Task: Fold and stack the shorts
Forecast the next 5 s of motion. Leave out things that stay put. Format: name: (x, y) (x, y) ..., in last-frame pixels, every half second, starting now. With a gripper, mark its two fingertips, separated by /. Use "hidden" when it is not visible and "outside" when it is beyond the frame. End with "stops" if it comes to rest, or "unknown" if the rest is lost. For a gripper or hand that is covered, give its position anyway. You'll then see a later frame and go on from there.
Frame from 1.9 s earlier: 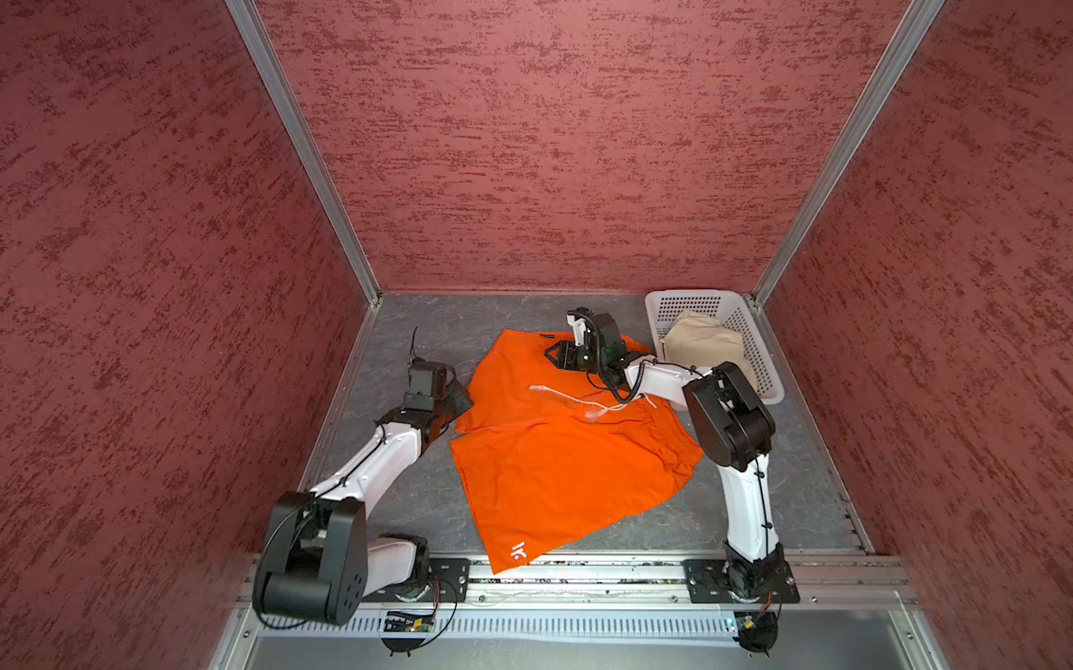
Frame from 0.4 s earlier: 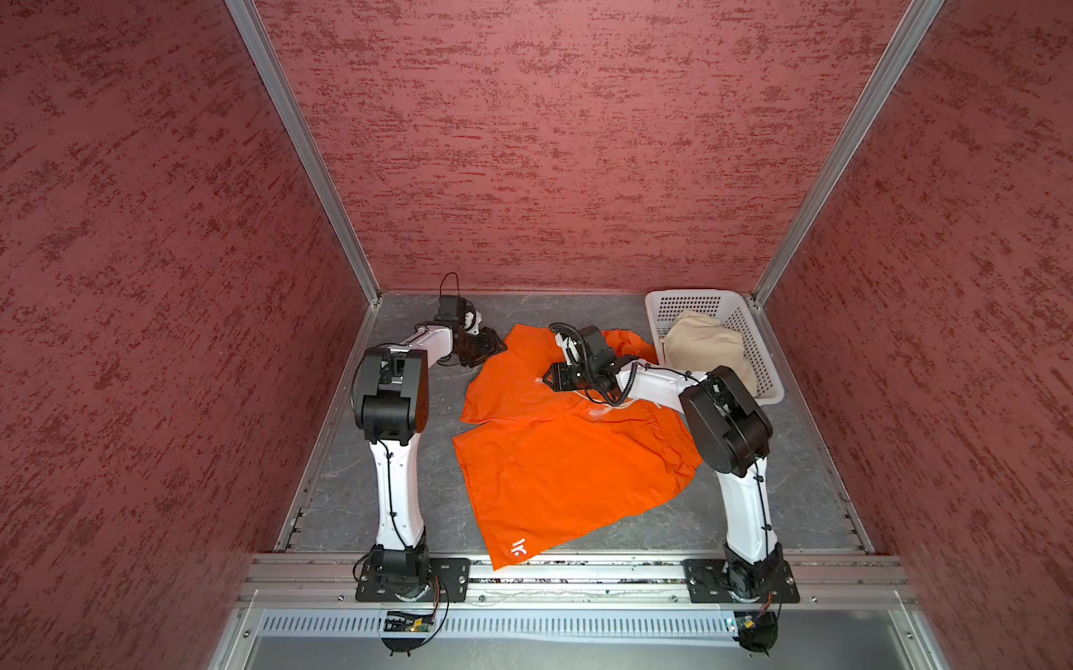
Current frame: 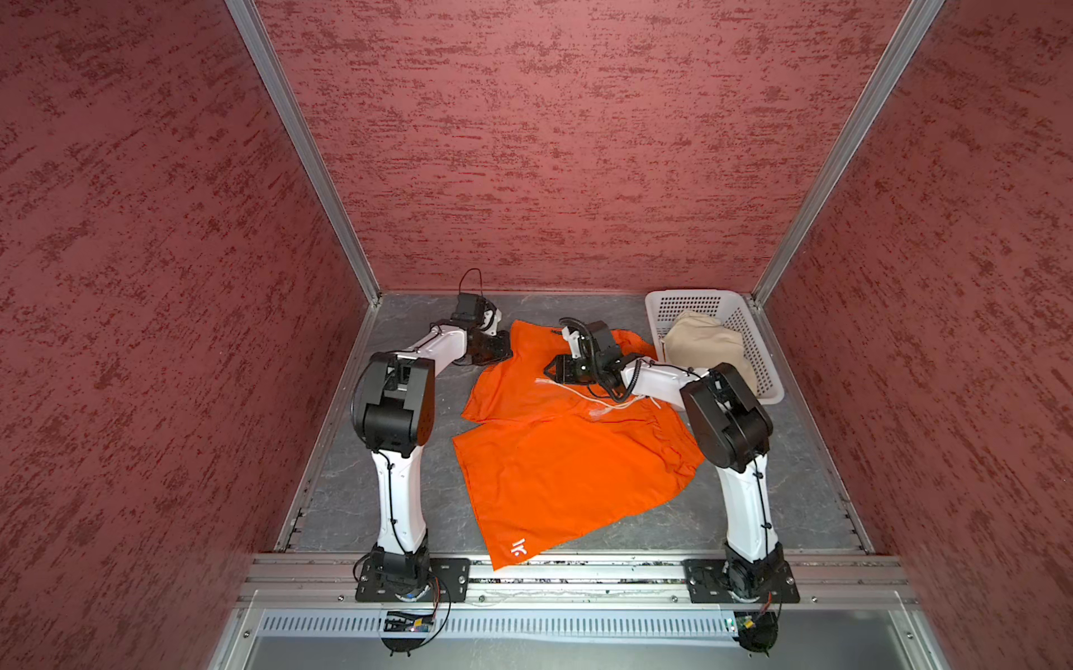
robot's left gripper: (512, 354)/(513, 354) (572, 391)/(581, 399) (529, 365)/(550, 372) (532, 371)/(551, 370) (560, 350)/(577, 352) (566, 354)/(579, 357) (573, 355)/(582, 357) (568, 355)/(568, 355) (517, 314)/(517, 314) (456, 313)/(472, 312) (487, 350)/(499, 347)
robot's right gripper: (546, 369)/(559, 370) (602, 359)/(614, 366) (587, 353)/(600, 358) (578, 370)/(590, 374) (589, 377)/(594, 379) (590, 378)/(594, 379) (589, 377)/(593, 378) (589, 373)/(599, 377) (595, 371)/(608, 375) stops

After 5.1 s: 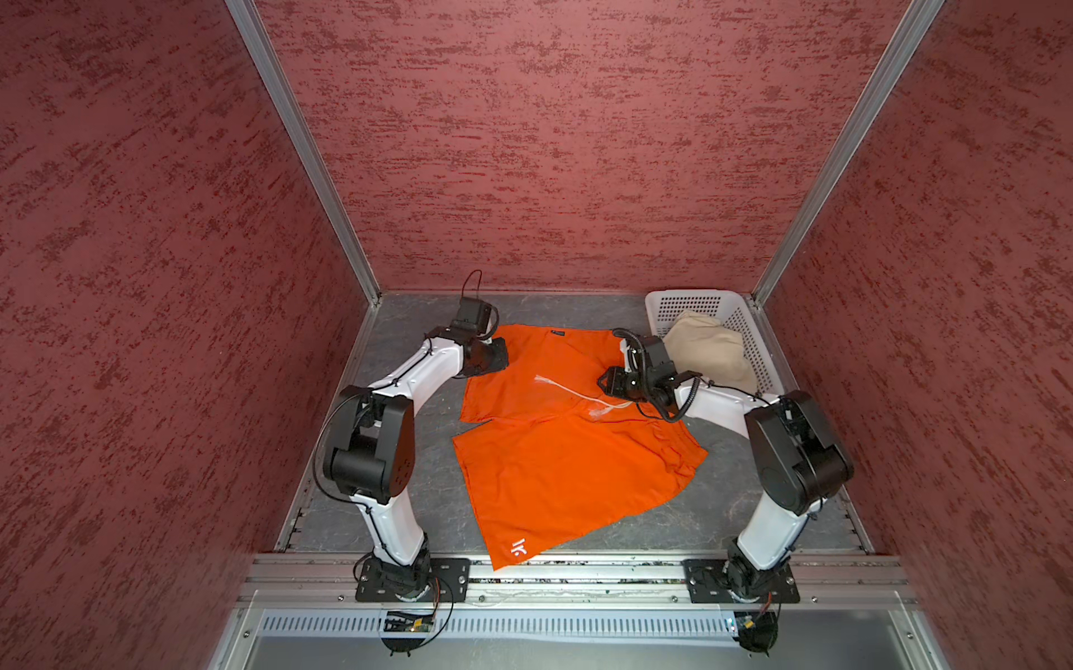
orange shorts: (565, 434) (562, 430) (548, 407) (548, 407) (546, 405) stops
robot's left gripper: (494, 363)/(503, 361) (489, 380)/(493, 379) (475, 345)/(482, 343) (483, 363)/(492, 360) (480, 432)/(483, 431) (463, 411)/(469, 407) (461, 415)/(470, 408) (454, 421)/(465, 411) (446, 446)/(456, 431) (447, 461)/(455, 444) (423, 489)/(431, 467)
robot's right gripper: (597, 381)/(611, 385) (596, 395)/(609, 400) (580, 379)/(595, 386) (591, 386)/(604, 390) (597, 448)/(604, 450) (577, 448)/(590, 453) (635, 430)/(646, 441) (646, 451)/(657, 467) (641, 450)/(649, 464) (639, 456)/(640, 458) (642, 456)/(643, 457)

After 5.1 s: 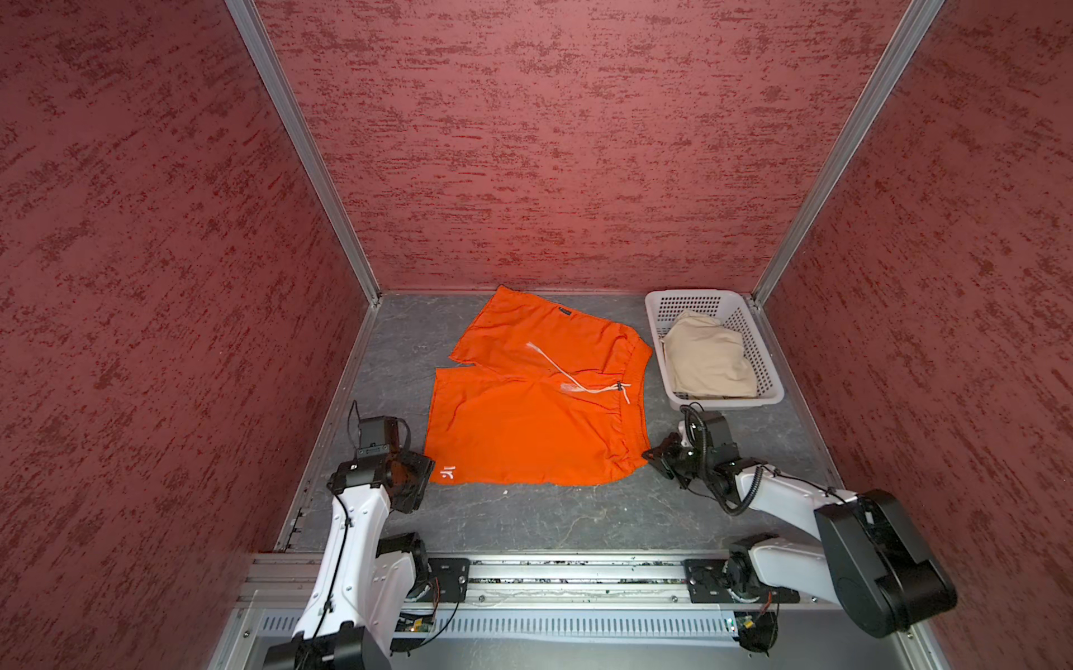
orange shorts: (542, 399) (542, 399) (539, 394) (533, 392) (536, 395) (532, 386) (532, 379) (532, 382) (540, 391) (548, 393) (551, 391)
robot's left gripper: (422, 492)/(431, 470) (423, 490)/(432, 471) (423, 471)/(423, 470) (400, 459)/(400, 459) (381, 443)/(381, 443) (374, 386)/(374, 386) (403, 329)/(404, 329) (394, 328)/(394, 328) (423, 314)/(424, 314) (449, 304)/(449, 303) (471, 297)/(471, 297)
robot's right gripper: (642, 455)/(643, 456) (642, 455)/(643, 456) (641, 445)/(642, 446) (628, 435)/(629, 436) (646, 449)/(647, 450) (649, 430)/(651, 431) (663, 417)/(664, 418) (671, 427)/(672, 427) (663, 439)/(665, 439) (666, 432)/(667, 432) (664, 424)/(666, 425)

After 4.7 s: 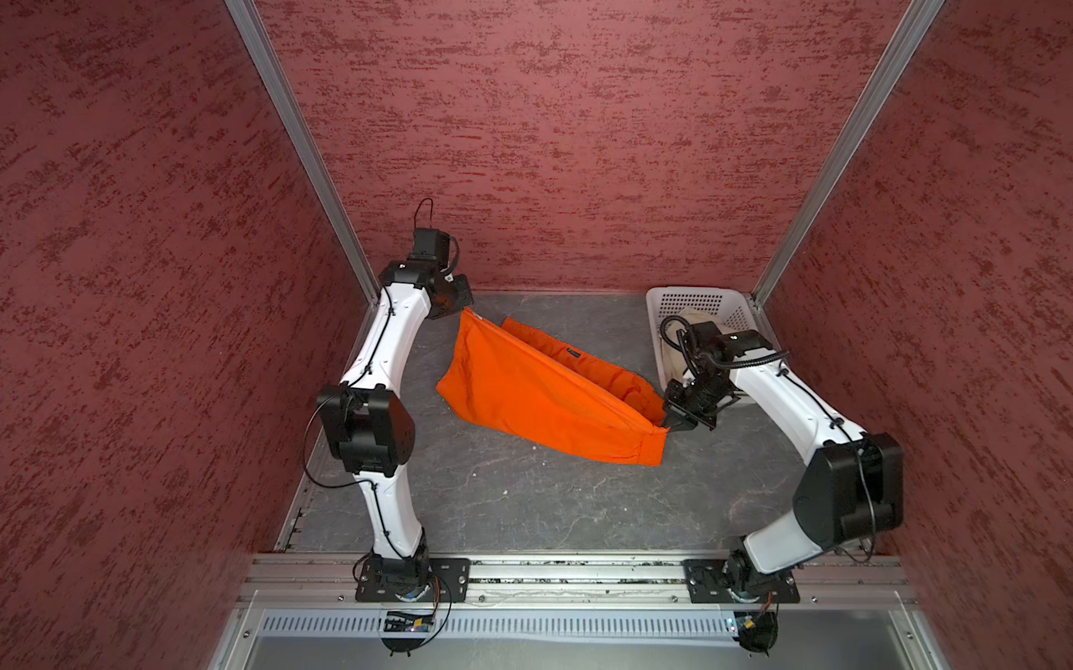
orange shorts: (548, 392) (553, 391) (556, 390) (557, 390) (557, 390) (550, 394) (546, 409) (550, 410) (552, 412) (548, 417) (546, 421)
robot's left gripper: (457, 302)/(458, 302) (482, 299)/(482, 299) (488, 319)/(490, 318) (474, 309)/(492, 303) (490, 376)/(491, 376) (467, 397)/(467, 397) (456, 413)/(456, 413) (504, 419)/(504, 419) (496, 439)/(496, 439) (495, 436)/(496, 436) (513, 460)/(513, 460)
robot's right gripper: (665, 430)/(666, 431) (665, 421)/(666, 421) (662, 412)/(668, 415) (673, 370)/(687, 382) (613, 423)/(613, 423) (609, 440)/(609, 440) (602, 450)/(607, 452) (556, 442)/(556, 442) (560, 465)/(560, 465) (580, 451)/(580, 451) (586, 448)/(586, 448)

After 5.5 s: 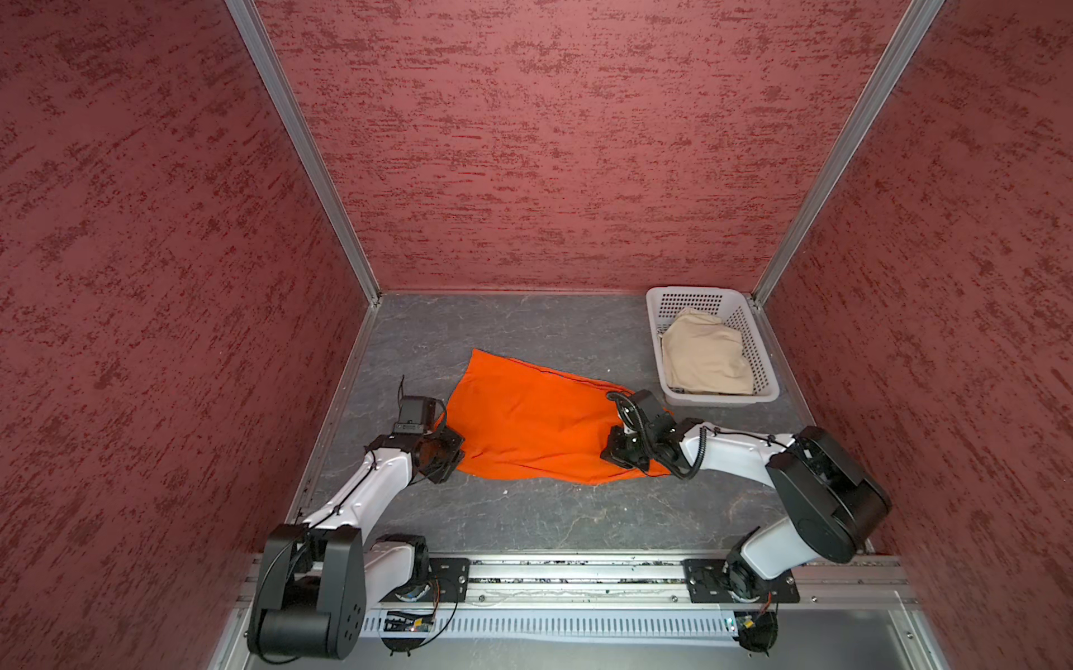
orange shorts: (545, 425) (542, 425) (542, 425) (542, 425) (530, 424) (519, 422) (509, 420) stops
robot's left gripper: (464, 454)/(464, 454) (454, 450)/(454, 450) (420, 457)/(420, 457) (440, 424)/(440, 423) (458, 408)/(466, 400) (541, 396)/(559, 404) (614, 447)/(619, 473) (608, 460)/(608, 486) (604, 455)/(606, 461) (603, 439)/(605, 445) (605, 439)/(612, 455)
robot's right gripper: (601, 456)/(601, 456) (549, 431)/(549, 431) (593, 440)/(593, 440) (574, 435)/(574, 435) (536, 425)/(538, 425) (632, 378)/(639, 383) (672, 402)/(679, 410) (669, 411)/(677, 421) (665, 415)/(675, 433) (627, 422)/(633, 445) (610, 423)/(615, 445)

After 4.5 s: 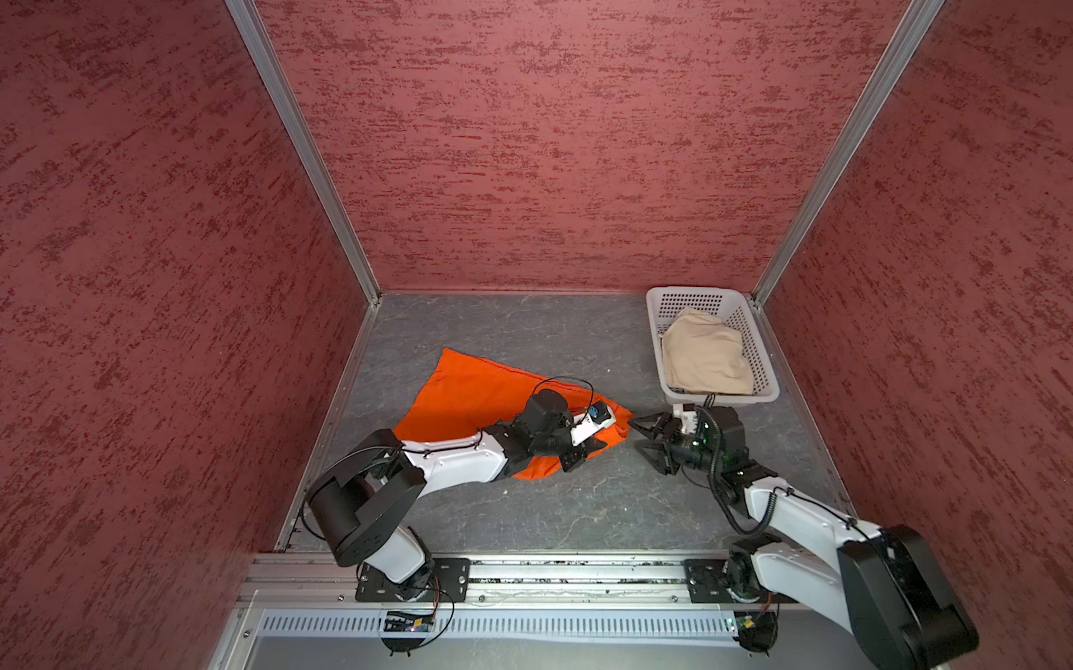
orange shorts: (501, 419) (501, 420) (500, 422) (536, 413) (565, 398) (568, 389) (555, 390) (548, 397) (539, 401) stops
robot's left gripper: (603, 439)/(605, 445) (605, 439)/(612, 455) (581, 410)/(594, 428) (490, 398)/(510, 397) (473, 421)/(490, 412) (487, 432)/(496, 425) (499, 422)/(502, 420) (501, 420)/(503, 418) (495, 421)/(501, 418) (470, 403)/(477, 398) (501, 390)/(505, 388)
robot's right gripper: (627, 422)/(633, 445) (610, 423)/(615, 445) (609, 440)/(610, 444) (618, 402)/(620, 404) (643, 357)/(646, 358) (630, 334)/(634, 334) (588, 340)/(591, 340) (547, 364)/(551, 364) (513, 383)/(519, 383) (522, 370)/(531, 372) (562, 412)/(562, 412)

